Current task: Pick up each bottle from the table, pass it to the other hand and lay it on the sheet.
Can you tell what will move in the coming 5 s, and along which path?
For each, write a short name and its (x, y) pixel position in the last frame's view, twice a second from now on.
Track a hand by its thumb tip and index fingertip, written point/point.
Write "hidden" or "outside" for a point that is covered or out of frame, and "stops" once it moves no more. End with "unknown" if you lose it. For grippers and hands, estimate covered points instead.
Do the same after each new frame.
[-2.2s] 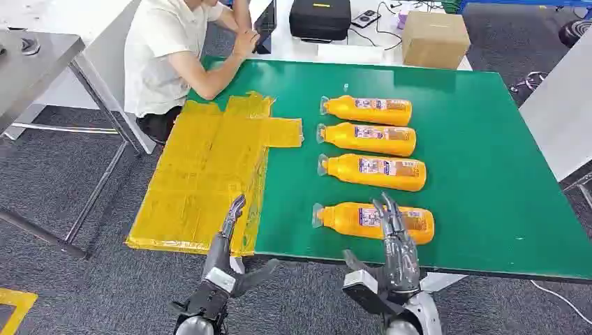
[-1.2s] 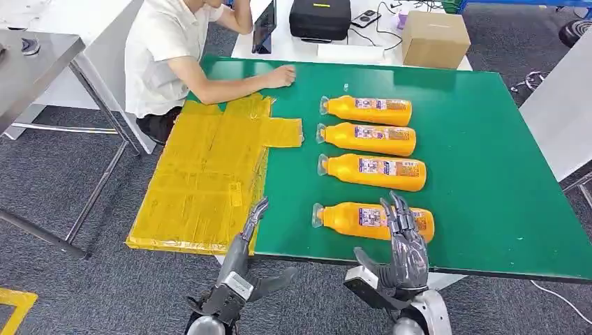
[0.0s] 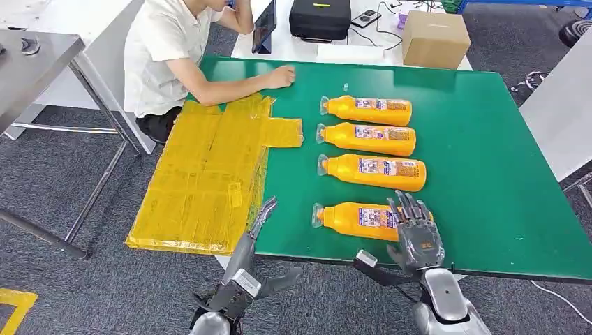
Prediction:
orange detergent bottle: (376, 222) (375, 221) (375, 217) (374, 209) (366, 202) (339, 202) (295, 214) (258, 224) (240, 219) (221, 211) (225, 210)
left robot hand: (302, 269)/(276, 197) (302, 269)/(276, 197) (303, 269)/(277, 197) (304, 269)/(277, 198) (293, 257)/(265, 196) (278, 239)/(250, 192) (280, 236)/(254, 188) (278, 231)/(255, 188) (263, 226)/(232, 194) (250, 224)/(209, 197) (246, 224)/(231, 194)
right robot hand: (389, 246)/(389, 198) (392, 243)/(394, 195) (395, 238)/(398, 194) (395, 231)/(399, 195) (382, 229)/(391, 196) (353, 235)/(365, 202) (313, 248)/(323, 213) (280, 266)/(288, 220) (290, 272)/(310, 211) (308, 256)/(349, 201) (326, 239)/(379, 191)
human hand on the right: outside outside outside outside outside (221, 20)/(228, 19) (191, 57)/(196, 63) (168, 92)/(172, 105) (169, 101)/(173, 117) stops

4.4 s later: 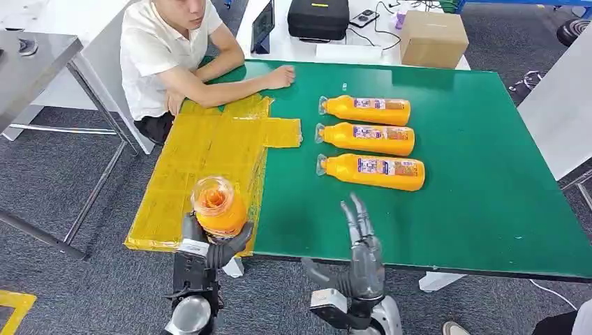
orange detergent bottle: (220, 211) (224, 210) (228, 209) (228, 210) (229, 209) (229, 206) (229, 206) (229, 207) (229, 207) (227, 206) (232, 152)
orange detergent bottle: (374, 171) (374, 171) (374, 171) (374, 171) (374, 171) (374, 171) (374, 171) (380, 186) (388, 205) stops
left robot hand: (251, 224)/(204, 197) (247, 224)/(227, 194) (243, 225)/(249, 191) (253, 223)/(258, 182) (267, 221)/(272, 173) (280, 218)/(291, 165) (302, 226)/(305, 161) (315, 231)/(298, 160) (327, 236)/(287, 159) (337, 242)/(300, 160) (340, 245)/(305, 161)
right robot hand: (304, 260)/(343, 203) (322, 242)/(373, 193) (341, 225)/(402, 182) (339, 221)/(401, 178) (337, 223)/(395, 179) (337, 227)/(392, 183) (338, 233)/(385, 188) (356, 231)/(401, 187) (378, 227)/(424, 184) (386, 220)/(427, 182) (389, 218)/(424, 182)
human hand on the left: (289, 67)/(295, 73) (289, 67)/(295, 74) (289, 67)/(296, 74) (289, 69)/(296, 75) (289, 69)/(296, 75) (289, 68)/(296, 74) (317, 128)/(318, 144) (335, 163)/(332, 182) (347, 189)/(341, 206) (253, 173)/(252, 207) (244, 139)/(237, 156)
human hand on the right: (169, 100)/(174, 116) (169, 100)/(174, 116) (169, 100)/(175, 117) (169, 100)/(175, 117) (168, 99)/(175, 116) (167, 98)/(172, 114) (171, 97)/(176, 110) (177, 97)/(183, 109) (182, 99)/(191, 108) (176, 87)/(174, 97) (173, 56)/(179, 68)

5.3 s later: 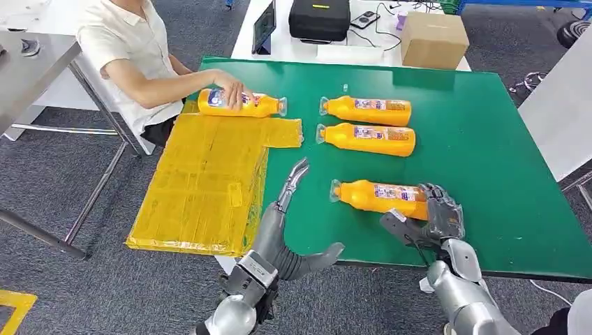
orange detergent bottle: (389, 199) (388, 195) (370, 197) (351, 198) (317, 201) (264, 215) (243, 211) (239, 203) (235, 195) (242, 202) (246, 205)
left robot hand: (343, 246)/(308, 161) (343, 244)/(307, 159) (318, 249)/(283, 177) (293, 254)/(259, 195) (287, 253)/(257, 202) (289, 242)/(259, 192) (280, 229)/(244, 171) (270, 221)/(231, 173) (260, 213)/(218, 175) (252, 219)/(239, 184) (252, 222)/(259, 185)
right robot hand: (392, 217)/(421, 185) (396, 216)/(418, 185) (384, 221)/(404, 187) (372, 227)/(390, 190) (342, 234)/(355, 195) (293, 248)/(302, 204) (278, 255)/(287, 208) (297, 250)/(321, 202) (315, 244)/(356, 196) (330, 233)/(385, 189) (330, 229)/(387, 185)
human hand on the left: (252, 94)/(240, 107) (231, 66)/(240, 74) (233, 66)/(242, 74) (234, 66)/(244, 73) (235, 66)/(243, 73) (235, 65)/(245, 72) (237, 62)/(250, 65) (241, 59)/(252, 64) (245, 55)/(253, 62) (255, 55)/(264, 63) (266, 62)/(276, 69)
human hand on the right: outside outside outside (180, 68)/(186, 77) (184, 61)/(193, 70) (193, 22)/(205, 39) (238, 42)/(229, 56) (241, 45)/(234, 60) (244, 48)/(239, 64) (248, 52)/(243, 68) (250, 55)/(244, 69)

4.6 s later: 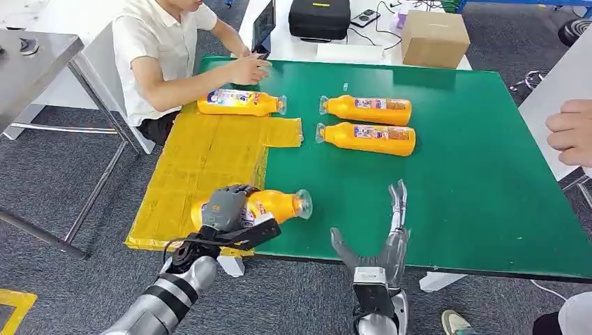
orange detergent bottle: (248, 210) (245, 204) (242, 197) (245, 196) (251, 198) (253, 199) (252, 195) (231, 137) (228, 126) stops
orange detergent bottle: (368, 139) (368, 139) (368, 139) (372, 145) (377, 154) (380, 178) (381, 207) (381, 207) (381, 207) (382, 200) (382, 193)
left robot hand: (252, 227)/(258, 190) (253, 221)/(259, 183) (254, 215)/(260, 177) (268, 213)/(275, 171) (288, 212)/(298, 165) (315, 240)/(315, 174) (344, 281)/(329, 190) (354, 290)/(340, 198) (356, 290)/(342, 195) (359, 292)/(345, 196) (360, 292)/(347, 196)
right robot hand: (333, 229)/(391, 186) (329, 229)/(385, 185) (326, 229)/(379, 184) (325, 232)/(375, 186) (326, 236)/(370, 189) (357, 244)/(398, 197) (400, 250)/(440, 206) (400, 231)/(440, 191) (387, 228)/(417, 186) (388, 220)/(411, 184) (388, 213)/(405, 182)
human hand on the left: (260, 56)/(271, 64) (268, 64)/(278, 71) (276, 72)/(285, 78) (301, 99)/(304, 107) (335, 136)/(329, 147) (328, 158)/(325, 176) (301, 170)/(305, 194) (259, 131)/(259, 147) (227, 38)/(234, 49) (241, 51)/(250, 60) (253, 63)/(264, 70)

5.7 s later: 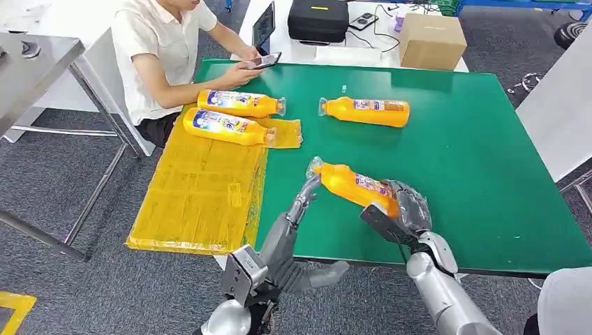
orange detergent bottle: (359, 190) (354, 184) (342, 188) (285, 205) (261, 215) (247, 214) (239, 207) (230, 198) (249, 205) (253, 208) (257, 208)
left robot hand: (348, 265)/(319, 177) (318, 269)/(285, 189) (296, 250)/(259, 186) (293, 242)/(266, 196) (287, 230)/(257, 183) (274, 221)/(250, 183) (265, 212)/(237, 179) (253, 207)/(228, 170) (257, 220)/(269, 184) (260, 224)/(273, 189) (267, 222)/(278, 186)
right robot hand: (375, 213)/(385, 180) (370, 215)/(381, 181) (353, 221)/(370, 183) (304, 237)/(315, 194) (285, 251)/(290, 202) (272, 258)/(276, 205) (277, 270)/(289, 201) (331, 240)/(372, 186) (385, 229)/(409, 174) (392, 227)/(408, 171) (393, 223)/(409, 171)
human hand on the left: (252, 63)/(263, 70) (250, 58)/(263, 68) (250, 58)/(263, 68) (250, 60)/(263, 68) (249, 61)/(262, 68) (248, 59)/(261, 67) (248, 59)/(261, 67) (249, 60)/(263, 67) (249, 59)/(261, 69) (253, 53)/(254, 65) (326, 94)/(318, 106)

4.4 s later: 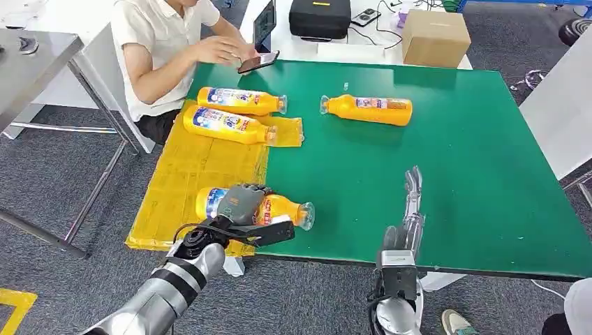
orange detergent bottle: (253, 208) (256, 208) (258, 208) (258, 208) (254, 199) (242, 176) (233, 157) stops
orange detergent bottle: (368, 110) (372, 116) (378, 145) (384, 195) (384, 214) (383, 213) (383, 213) (382, 210) (381, 206) (381, 201) (378, 197)
left robot hand: (259, 224)/(272, 190) (265, 222)/(277, 186) (274, 228)/(285, 183) (284, 236)/(296, 179) (298, 237)/(304, 176) (324, 248)/(314, 177) (347, 258)/(326, 179) (357, 261)/(336, 180) (361, 263)/(343, 181) (363, 265)/(343, 181) (351, 261)/(328, 179)
right robot hand: (391, 228)/(408, 171) (393, 224)/(409, 171) (395, 222)/(410, 173) (394, 224)/(410, 175) (394, 231)/(409, 182) (400, 245)/(411, 196) (406, 252)/(415, 204) (400, 238)/(414, 192) (390, 227)/(410, 185) (397, 225)/(407, 190) (392, 224)/(404, 191)
human hand on the left: (239, 44)/(241, 57) (311, 85)/(305, 98) (356, 133)/(344, 147) (356, 177)/(344, 195) (331, 181)/(323, 199) (272, 154)/(269, 175) (229, 109)/(232, 127) (243, 61)/(248, 70) (248, 62)/(257, 70) (248, 68)/(258, 75) (247, 67)/(257, 75)

